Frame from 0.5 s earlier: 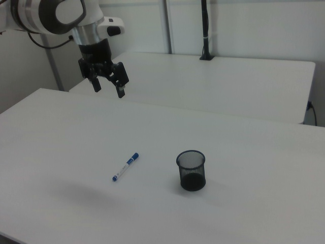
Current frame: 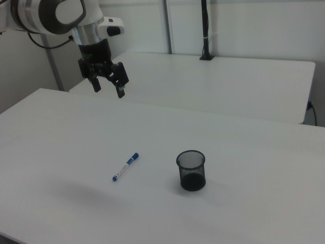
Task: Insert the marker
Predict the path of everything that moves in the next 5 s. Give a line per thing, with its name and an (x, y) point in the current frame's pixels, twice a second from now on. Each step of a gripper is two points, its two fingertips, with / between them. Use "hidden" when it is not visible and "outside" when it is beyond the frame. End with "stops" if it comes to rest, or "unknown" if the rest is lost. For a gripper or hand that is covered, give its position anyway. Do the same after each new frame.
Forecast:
blue and white marker: (126, 167) (126, 167) (126, 167) (126, 167) (126, 167) (126, 167) (127, 167) (128, 168) (137, 147) (152, 132) (173, 141)
gripper: (122, 96)/(100, 91) (122, 96)/(100, 91) (125, 102)/(100, 100) (135, 121)/(110, 120) (139, 139)/(118, 138) (144, 155)/(126, 151) (143, 160)/(133, 156) (141, 162)/(134, 160) (142, 150)/(139, 149) (166, 109)/(162, 108) (202, 115)/(198, 114)

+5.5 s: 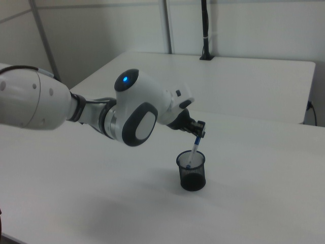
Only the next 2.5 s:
blue and white marker: (194, 149) (192, 159) (191, 164) stops
gripper: (203, 135)/(199, 134) (203, 140)/(195, 138) (206, 126)/(185, 121) (174, 104)/(154, 99) (129, 100)/(111, 93) (126, 98)/(107, 93)

